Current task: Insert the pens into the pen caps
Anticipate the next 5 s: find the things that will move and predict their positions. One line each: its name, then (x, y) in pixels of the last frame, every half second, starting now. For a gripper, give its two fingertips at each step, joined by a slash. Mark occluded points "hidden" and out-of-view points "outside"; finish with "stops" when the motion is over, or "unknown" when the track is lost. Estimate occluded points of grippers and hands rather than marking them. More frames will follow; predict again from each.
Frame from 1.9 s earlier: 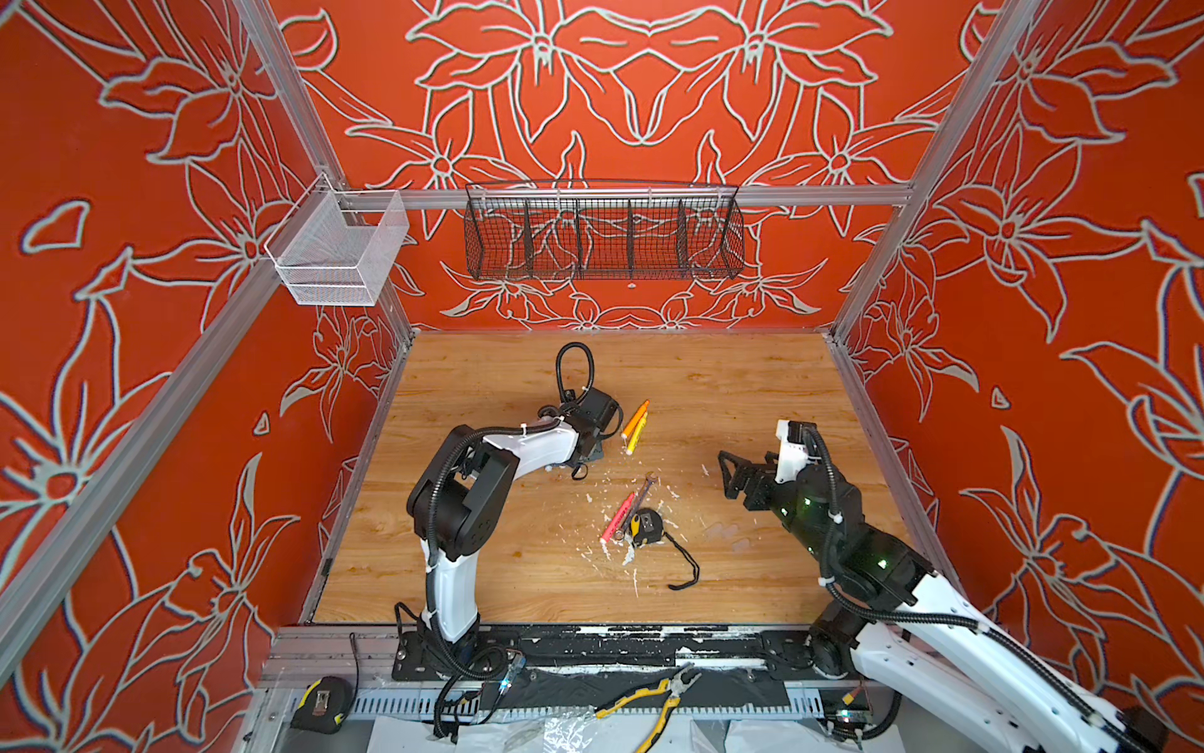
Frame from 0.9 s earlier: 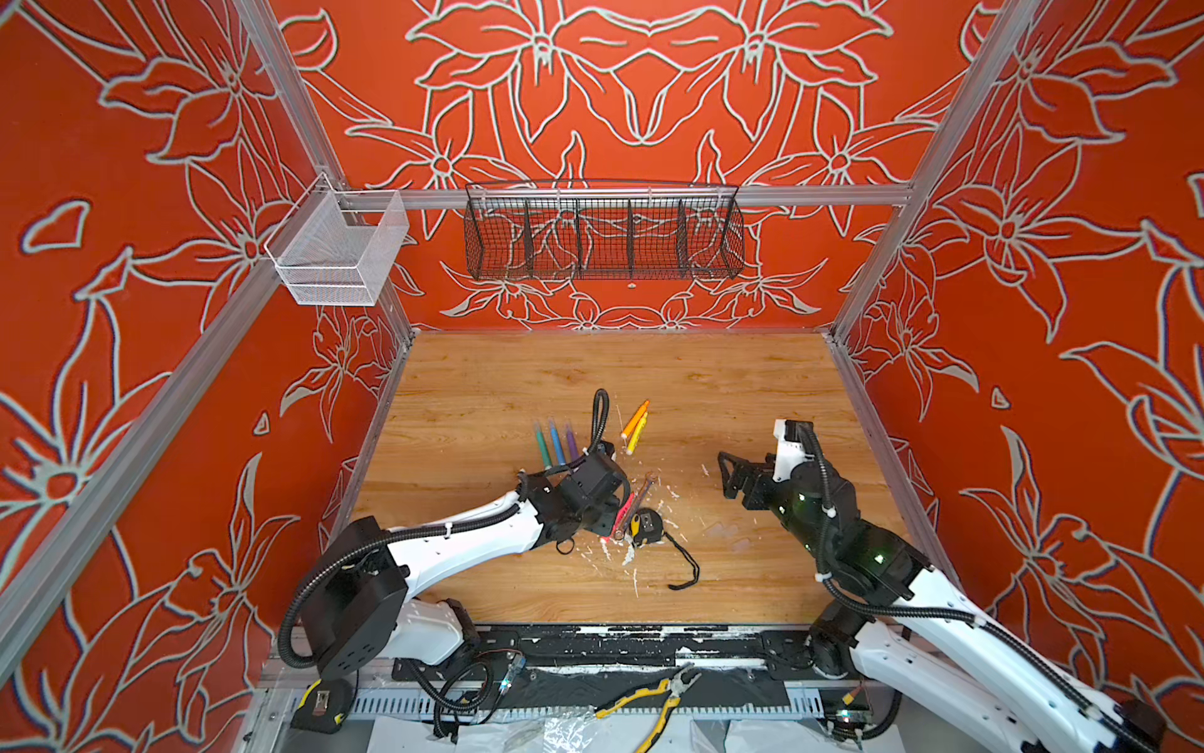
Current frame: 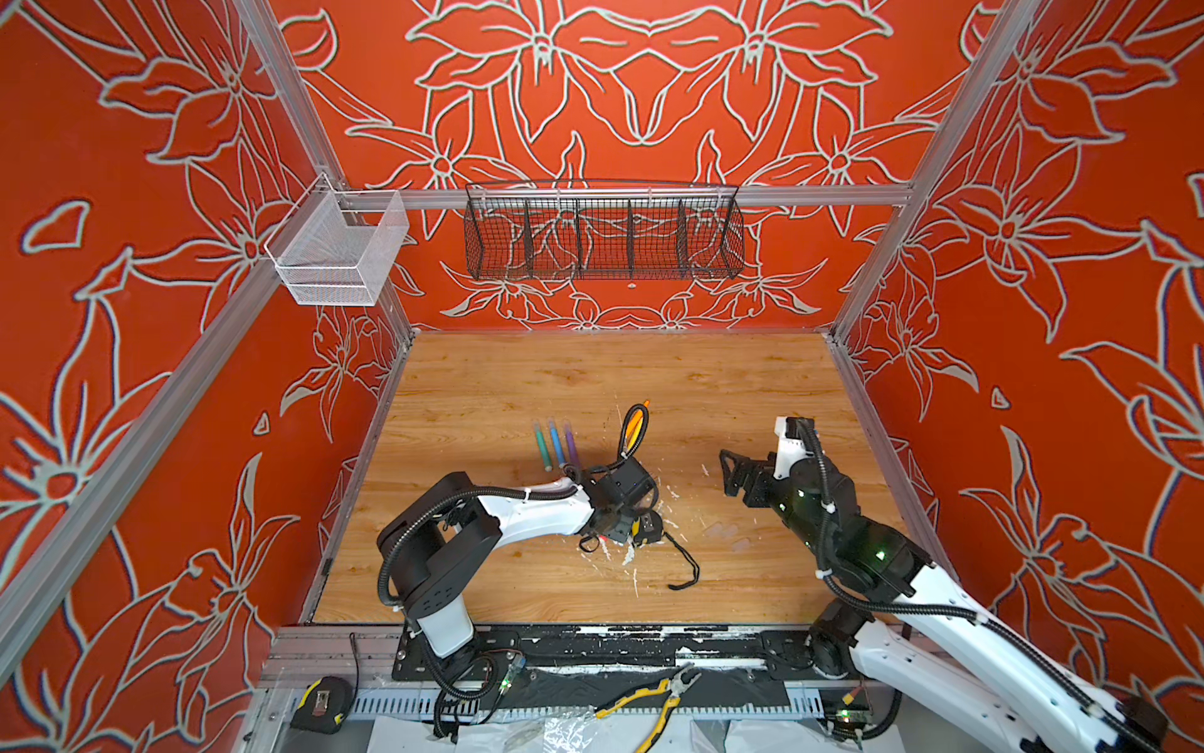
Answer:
pink pen: hidden hidden hidden hidden hidden (657, 443) (671, 446) (678, 454) stops
robot's left gripper: (605, 515)/(616, 520) (602, 517)/(615, 522) (607, 518)/(613, 521) (606, 516)/(610, 518) (637, 430)/(641, 431) (653, 452)/(656, 455) (665, 455)/(668, 458) (672, 465)/(675, 468) (674, 467)/(677, 471) (672, 462)/(684, 477) (673, 464)/(684, 478)
robot's right gripper: (723, 452)/(769, 455) (729, 450)/(774, 453) (730, 449)/(776, 453) (734, 448)/(780, 453) (733, 450)/(778, 458) (680, 441)/(704, 440) (675, 444)/(692, 439) (676, 445)/(685, 442) stops

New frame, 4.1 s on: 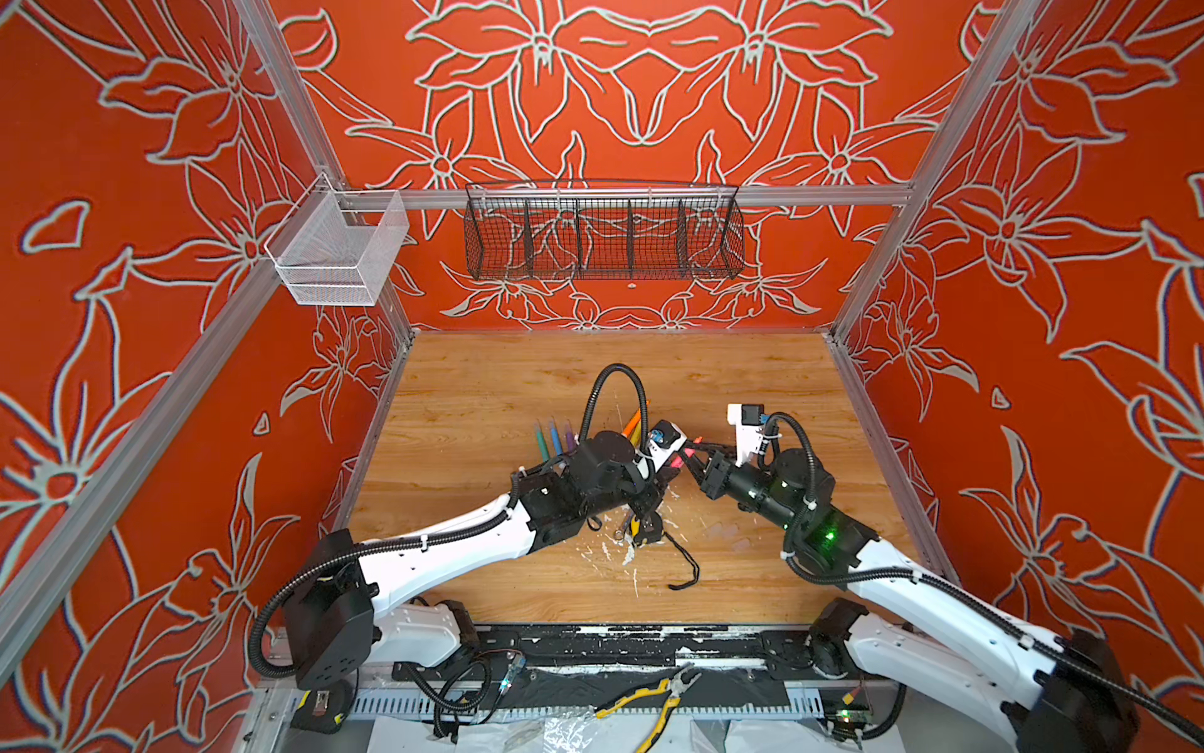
pink pen: (679, 457) (679, 460) (679, 463) (648, 440) (610, 411) (598, 406) (594, 407) stops
robot's left gripper: (673, 466)/(678, 472) (672, 462)/(684, 478) (674, 466)/(683, 477) (678, 470)/(681, 474) (630, 426)/(634, 429) (591, 420)/(596, 421) stops
robot's right gripper: (677, 444)/(681, 443) (677, 447)/(681, 446) (677, 449)/(681, 448) (677, 448)/(681, 447) (692, 448)/(718, 451) (703, 510)/(734, 513) (695, 540)/(726, 542) (690, 541)/(719, 542) (688, 527)/(715, 526) (693, 523)/(709, 522) (695, 522)/(704, 521)

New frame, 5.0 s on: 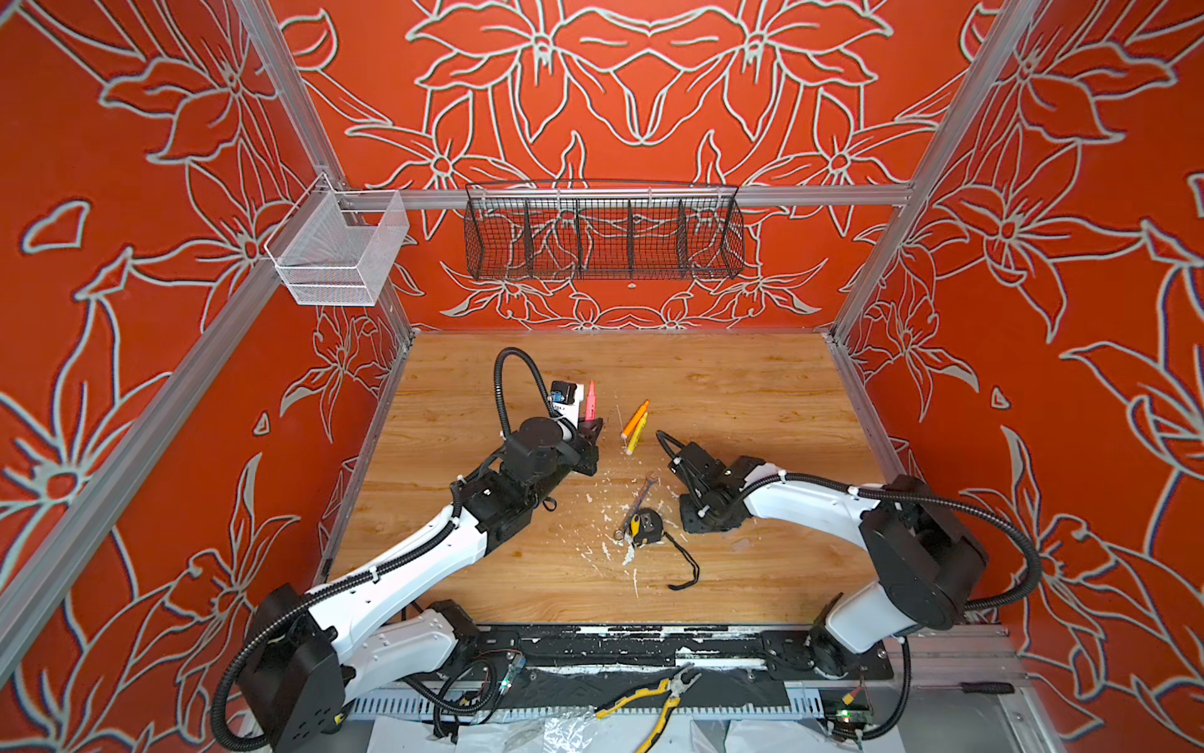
pink pen: (589, 409) (606, 413) (623, 418) (638, 427) (653, 437) (641, 439) (640, 439) (634, 433) (631, 430) (632, 431) (635, 441)
translucent pen cap: hidden hidden hidden hidden (713, 375) (690, 373) (653, 392) (644, 393) (639, 395) (636, 395) (645, 408)
robot's left gripper: (594, 420)/(599, 421) (603, 425)/(607, 427) (632, 432)/(636, 434) (686, 459)/(690, 461) (662, 453)/(666, 457) (651, 453)/(655, 456) (648, 454)/(652, 457) (641, 447)/(645, 450) (638, 444)/(642, 447) (638, 445)/(642, 448) (643, 454)/(647, 457)
robot's right gripper: (695, 522)/(704, 521) (702, 485)/(710, 485) (751, 424)/(758, 425) (775, 406)/(781, 409) (716, 363)/(721, 365) (691, 363)/(694, 364) (654, 381)/(658, 381) (644, 384)/(648, 383) (639, 385)/(643, 384) (635, 383)/(640, 382) (647, 400)/(652, 398)

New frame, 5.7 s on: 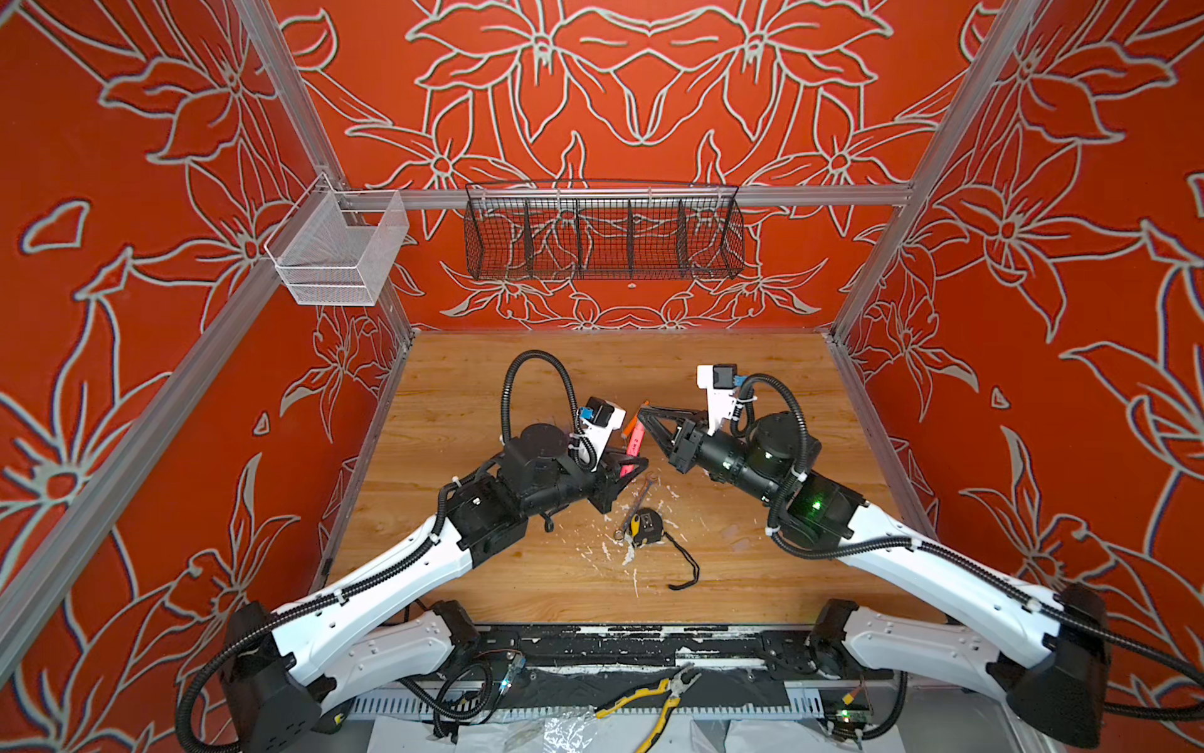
pink pen: (632, 446) (636, 439) (649, 452) (647, 455) (648, 458) (649, 461) (649, 457) (658, 441) (662, 433) (657, 431) (651, 435)
translucent pen cap: (640, 420) (645, 410) (660, 427) (660, 429) (660, 433) (660, 437) (660, 433) (672, 420) (677, 412) (672, 412) (666, 418)
robot's right gripper: (638, 415)/(642, 413) (656, 425)/(673, 418) (650, 409)/(666, 402) (650, 409)/(659, 406) (651, 416)/(656, 415) (651, 421)/(657, 418) (649, 418)/(654, 417) (663, 407)/(668, 406) (671, 399)/(675, 399) (664, 401)/(668, 402) (657, 407)/(662, 407)

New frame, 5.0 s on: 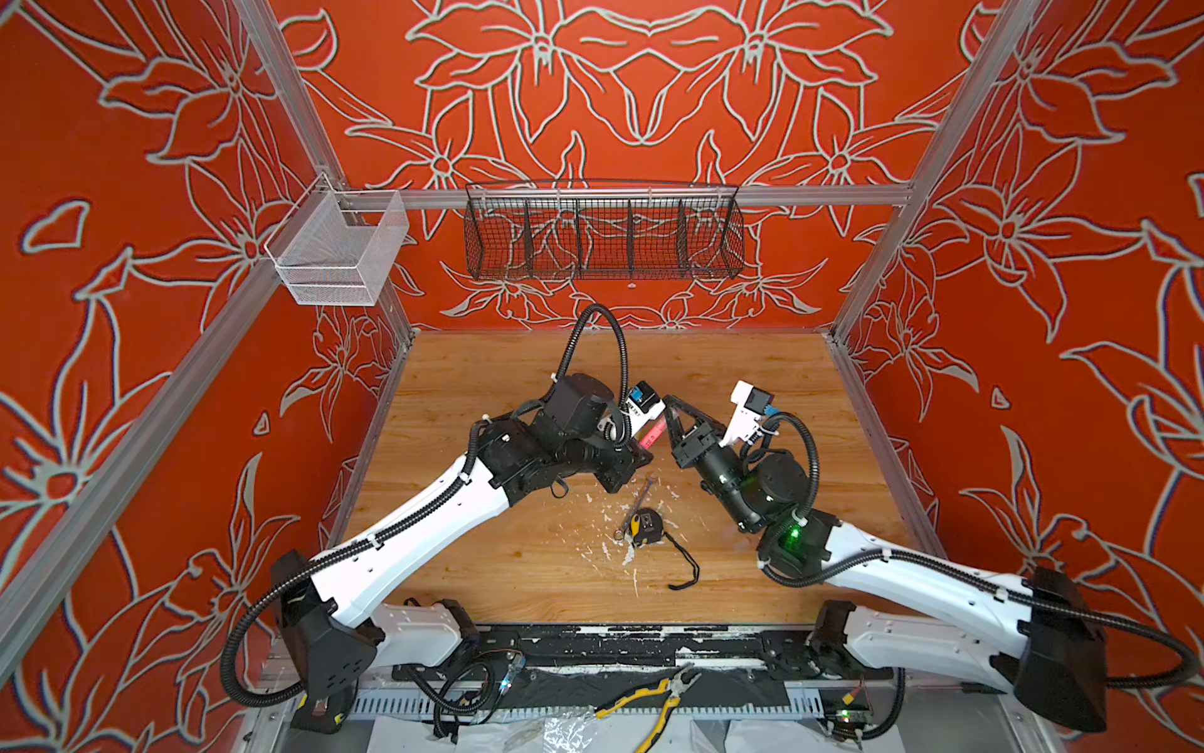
pink pen: (651, 435) (627, 430) (591, 413) hidden hidden hidden (589, 461) stops
translucent pen cap: (666, 418) (637, 413) (593, 395) hidden hidden hidden hidden hidden hidden hidden hidden
robot's left gripper: (643, 445)/(647, 449) (643, 454)/(647, 458) (591, 433)/(596, 434) (602, 450)/(607, 450) (590, 468)/(595, 467) (588, 464)/(593, 463) (589, 445)/(600, 444) (641, 415)/(653, 418) (640, 426)/(653, 429) (631, 435)/(643, 439) (635, 434)/(644, 437)
robot's right gripper: (657, 407)/(662, 407) (660, 419)/(666, 419) (685, 442)/(721, 436) (750, 433)/(806, 429) (745, 441)/(802, 436) (730, 436)/(784, 428) stops

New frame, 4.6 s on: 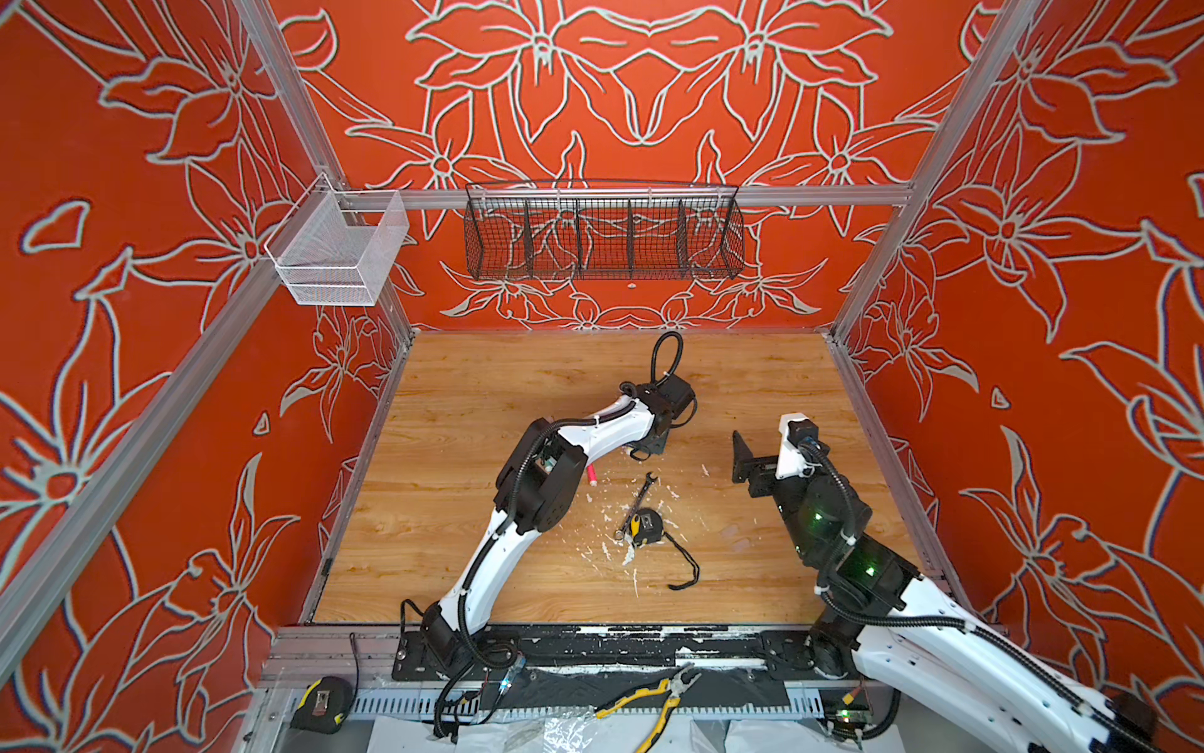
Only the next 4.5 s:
yellow pen: (636, 435) hidden hidden hidden hidden (644, 425) (658, 417) (667, 428) (675, 435) (673, 439)
robot's left gripper: (630, 435)/(641, 440) (636, 434)/(644, 437) (637, 436)/(645, 438) (635, 439)/(644, 441) (639, 440)/(643, 441) (648, 412)/(652, 414) (648, 438)/(651, 441) (657, 441)/(660, 444) (666, 450)/(669, 454) (664, 444)/(674, 458)
robot's right gripper: (736, 432)/(790, 426) (736, 432)/(790, 426) (736, 432)/(790, 426) (736, 432)/(790, 426) (737, 431)/(790, 426) (750, 429)/(797, 433) (689, 424)/(715, 421) (663, 428)/(684, 422) (665, 422)/(679, 418) (665, 425)/(670, 423)

